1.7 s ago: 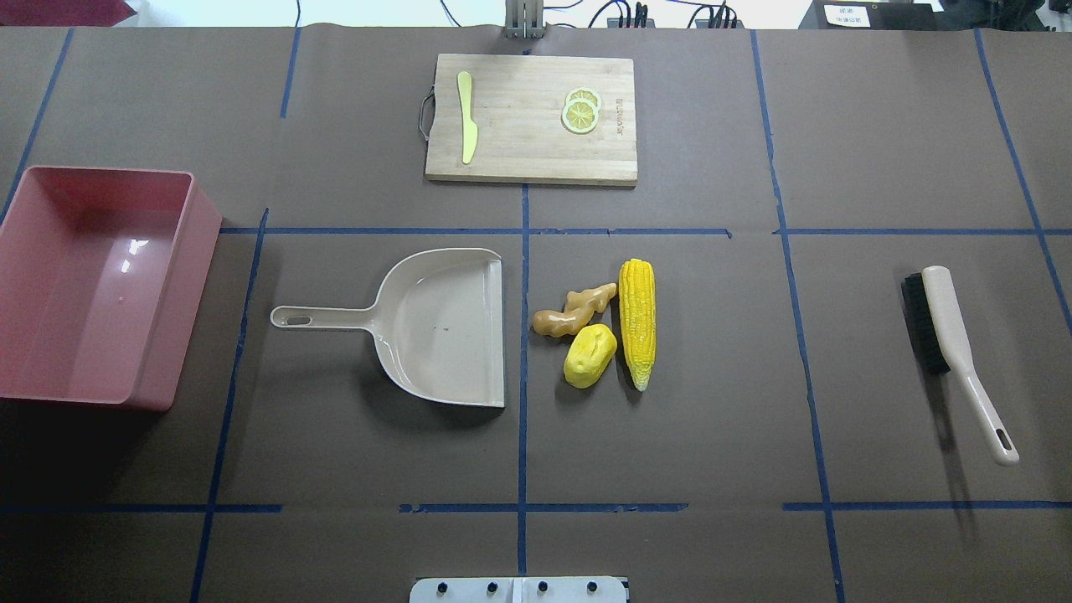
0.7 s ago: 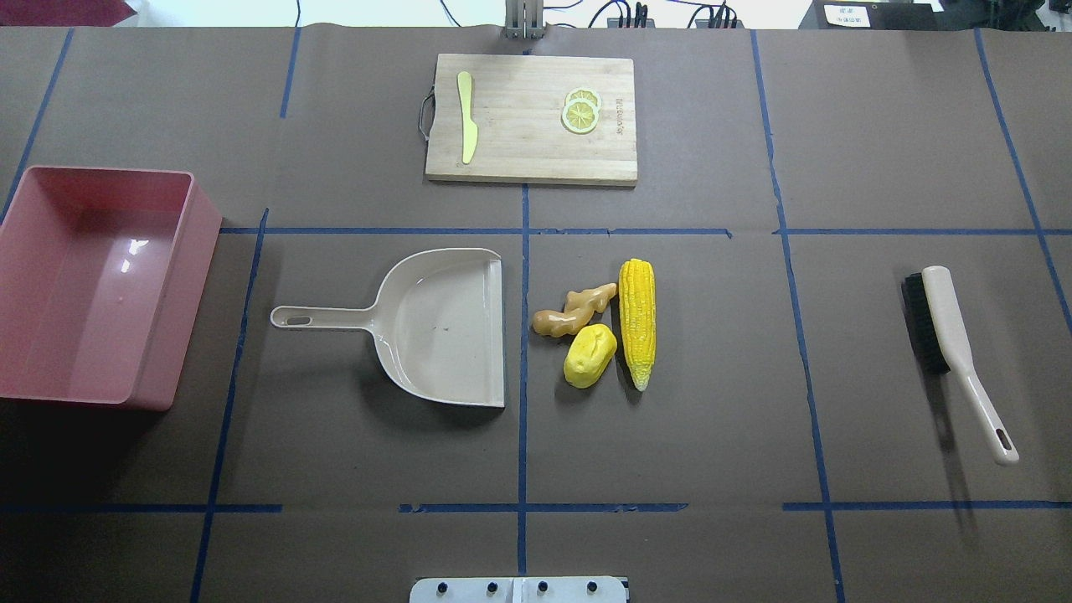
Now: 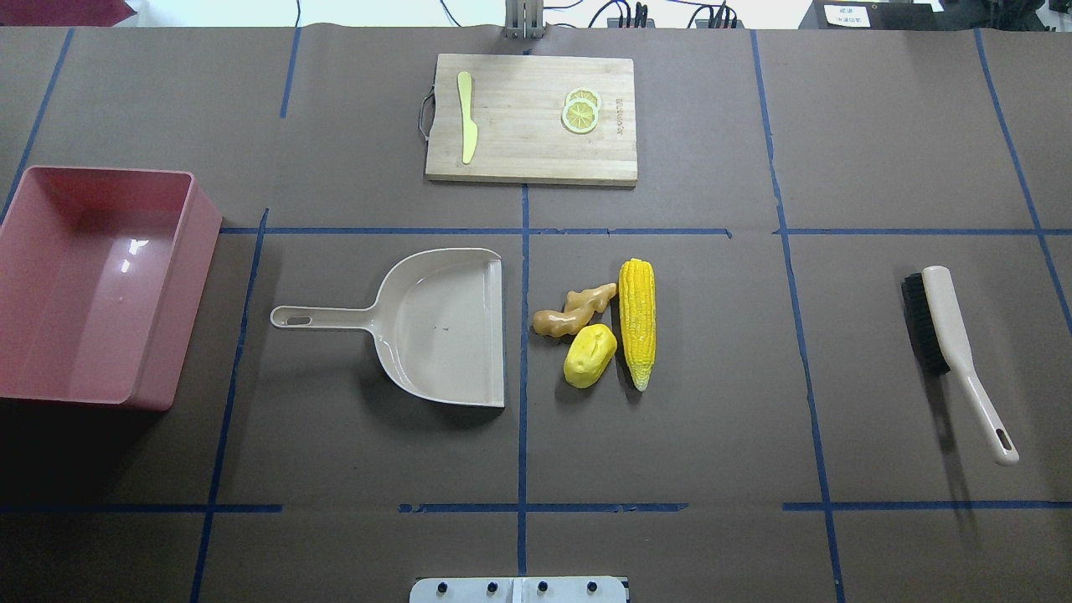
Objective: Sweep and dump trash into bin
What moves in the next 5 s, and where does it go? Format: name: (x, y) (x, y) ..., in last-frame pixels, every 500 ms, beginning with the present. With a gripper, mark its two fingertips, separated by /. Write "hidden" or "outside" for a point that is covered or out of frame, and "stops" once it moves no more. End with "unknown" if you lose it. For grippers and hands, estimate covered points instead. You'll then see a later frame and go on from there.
white hand brush with black bristles: (950, 347) (950, 347) (950, 347) (950, 347) (950, 347) (950, 347) (950, 347) (950, 347) (950, 344) (929, 328) (872, 292)
robot's left gripper: outside outside outside outside/(31, 222) (22, 196)/(72, 232) (36, 203)/(84, 239) (42, 198)/(90, 234) (48, 200)/(95, 237) (83, 214)/(127, 253) (144, 195)/(174, 246) (207, 221)/(207, 286)
robot's right gripper: outside outside outside (1043, 256)/outside (982, 342)/(1045, 350) (950, 376)/(1012, 383) (942, 396)/(1003, 402) (942, 403)/(974, 407) (949, 401)/(966, 403) (930, 389)/(948, 391) (864, 352)/(883, 354)

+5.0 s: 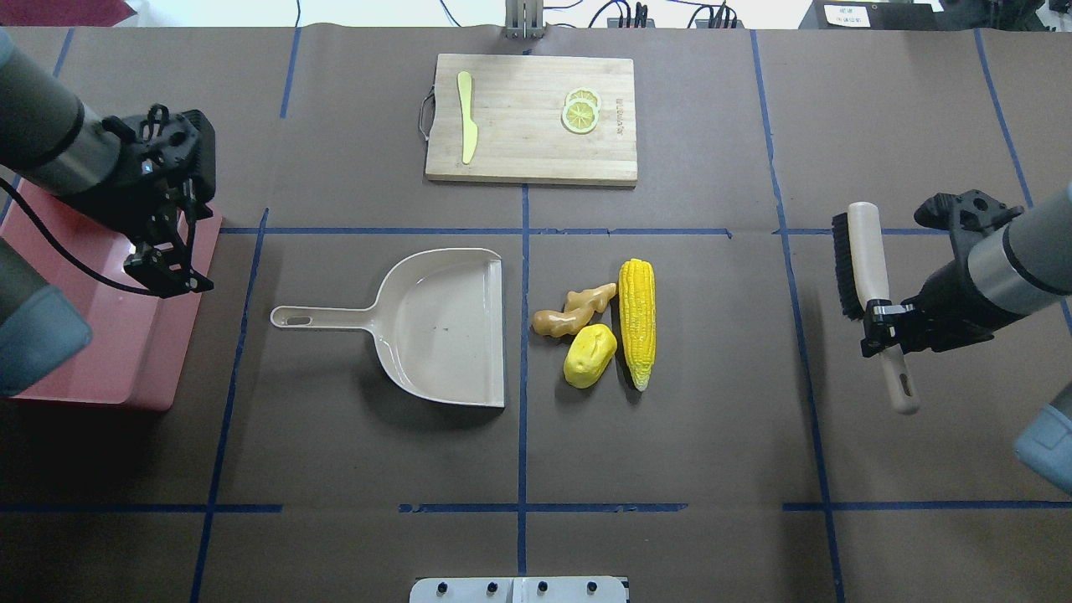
white hand brush with black bristles: (871, 291) (839, 289) (808, 287) (799, 288) (795, 287) (781, 299) (766, 315) (752, 331) (745, 347) (712, 356) (667, 362)
beige dustpan: (427, 325) (427, 325) (427, 325) (427, 325) (427, 325) (429, 322) (430, 319) (433, 317) (443, 318) (448, 320) (451, 323)
robot's left gripper: (208, 221)/(208, 287) (286, 253)/(279, 316) (317, 264)/(310, 325) (333, 297)/(324, 356) (337, 304)/(328, 359) (338, 319)/(334, 348) (337, 315)/(334, 336) (341, 308)/(339, 329) (354, 312)/(353, 333) (356, 313)/(354, 334) (360, 323)/(359, 343)
robot's right gripper: (863, 352)/(882, 354) (805, 340)/(825, 342) (796, 345)/(816, 347) (794, 347)/(815, 348) (788, 344)/(809, 346) (785, 343)/(805, 345) (768, 358)/(789, 360) (745, 385)/(767, 386) (742, 401)/(763, 401) (710, 405)/(730, 404) (674, 413)/(693, 412)

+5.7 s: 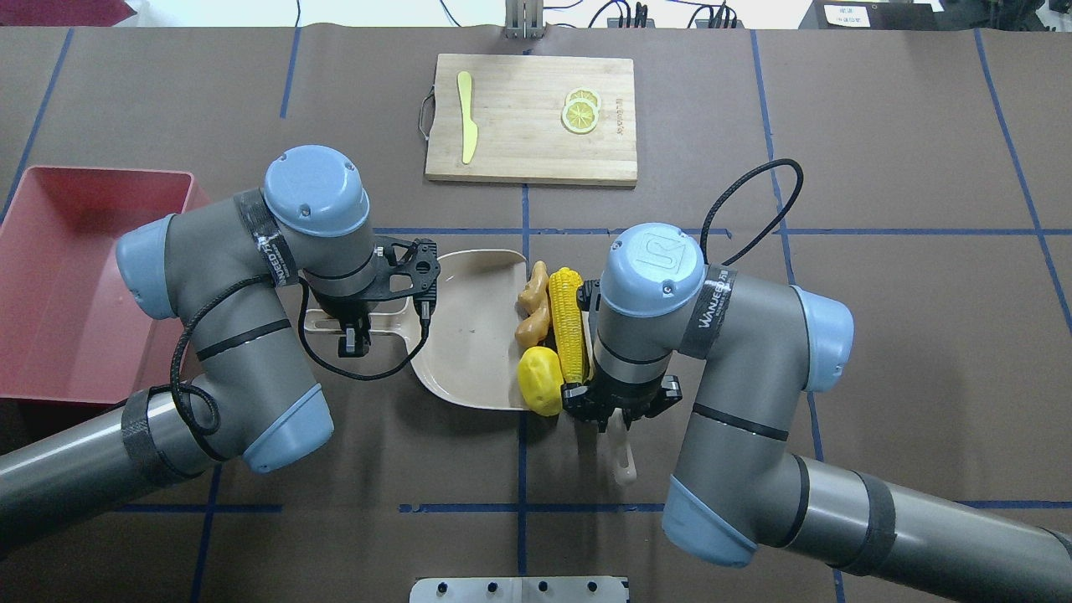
white hand brush with black bristles: (605, 372) (557, 368) (518, 362) (530, 340) (567, 305) (627, 246) (709, 179) (806, 159) (876, 187) (913, 222) (939, 249)
beige dustpan: (456, 328) (455, 325) (454, 323) (458, 317) (466, 310) (441, 282) (344, 215) (149, 177) (15, 185) (3, 218) (0, 252)
yellow corn cob: (569, 328) (522, 325) (485, 322) (482, 316) (489, 310) (464, 283) (366, 216) (174, 173) (28, 186) (3, 230) hidden
tan ginger root: (534, 307) (481, 299) (443, 295) (440, 290) (440, 286) (406, 267) (297, 209) (97, 180) hidden hidden hidden
yellow potato: (541, 380) (492, 370) (456, 361) (451, 352) (454, 346) (431, 322) (334, 265) (148, 231) (9, 243) hidden hidden
robot's left gripper: (365, 322)/(363, 343) (364, 319)/(363, 340) (364, 316)/(363, 337) (368, 314)/(368, 335) (373, 317)/(373, 337) (362, 303)/(363, 323) (241, 256)/(244, 277) (33, 239)/(40, 260) outside outside outside
robot's right gripper: (605, 427)/(624, 425) (560, 426)/(579, 425) (509, 413)/(528, 412) (514, 391)/(533, 390) (554, 363)/(573, 364) (615, 304)/(634, 307) (692, 238)/(712, 243) (794, 217)/(815, 220) (874, 256)/(895, 257) (917, 292)/(939, 292) (939, 313)/(960, 313)

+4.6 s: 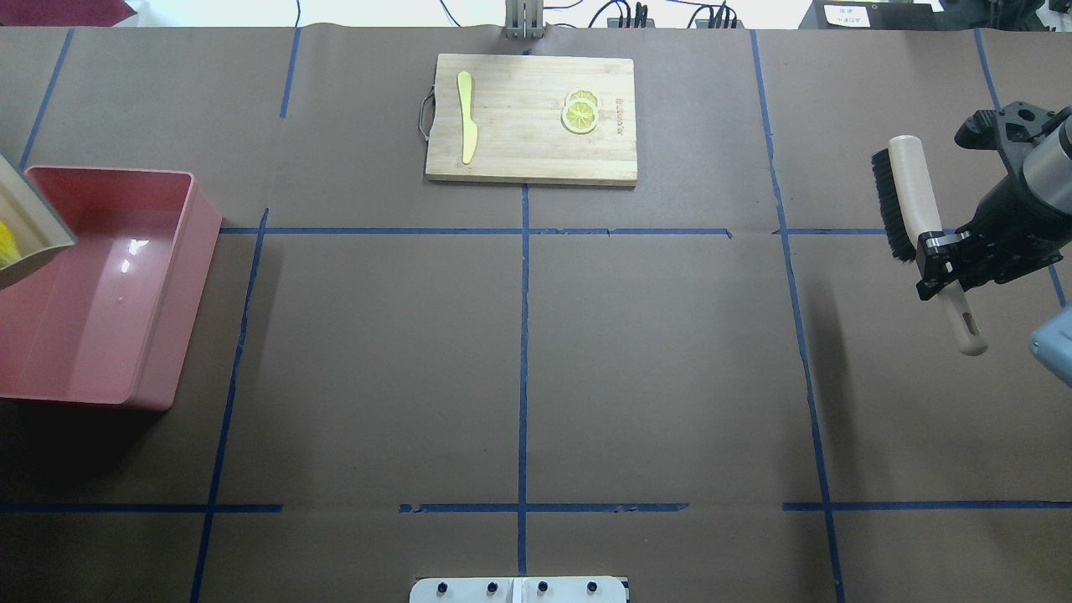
white hand brush with black bristles: (920, 228) (944, 253) (957, 270) (971, 284) (977, 302) (973, 315) (966, 328) (959, 339) (947, 345) stops
beige dustpan: (2, 224) (0, 258) (0, 279) hidden (0, 288) (0, 271) (0, 251) (0, 236) (3, 205) (52, 192) (177, 208)
yellow corn cob: (0, 238) hidden (109, 260) (153, 289) (160, 293) stops
tan ginger root: hidden hidden (5, 233) (119, 242) (124, 244) (124, 245) (125, 245) (126, 245) (126, 245) (126, 245) hidden
yellow potato: hidden hidden (0, 283) (106, 310) (63, 358) (55, 370) stops
robot's left gripper: outside outside outside outside outside outside outside outside outside outside (29, 214)/(29, 243)
robot's right gripper: (920, 295)/(942, 295) (945, 319)/(966, 319) (963, 336)/(984, 337) (974, 348)/(995, 348) (985, 365)/(1005, 365) (971, 374)/(989, 375) (965, 388)/(983, 390) (965, 397)/(984, 399) (949, 392)/(1006, 395) (961, 358)/(1027, 364) (988, 302)/(1054, 312)

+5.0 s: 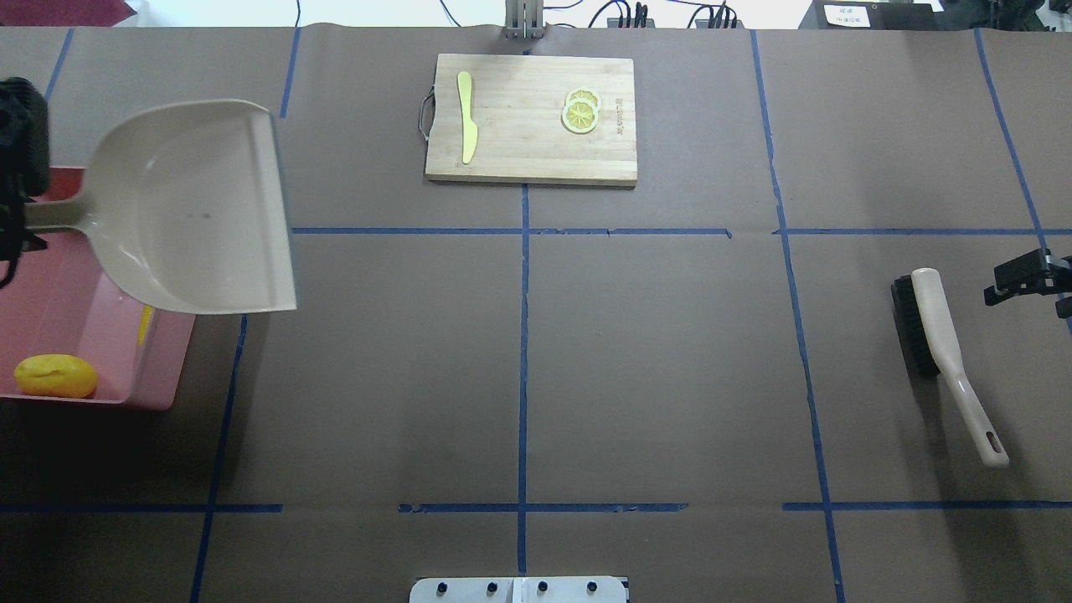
beige dustpan: (178, 208) (289, 257) (396, 303) (418, 308) (424, 312) stops
robot's left gripper: (31, 215)/(31, 243) (231, 260)/(228, 284) (302, 292)/(298, 313) (327, 299)/(324, 319) (335, 303)/(331, 324) (345, 301)/(338, 343) (332, 270)/(327, 330) (212, 215)/(227, 275) (27, 110)/(73, 166) outside outside
robot's right gripper: (988, 301)/(1054, 312) (997, 270)/(1064, 281) (991, 260)/(1057, 271) (991, 261)/(1057, 272) (992, 262)/(1058, 273) (993, 263)/(1059, 275) (992, 262)/(1058, 273) (990, 255)/(1056, 266) (1009, 243)/outside outside outside

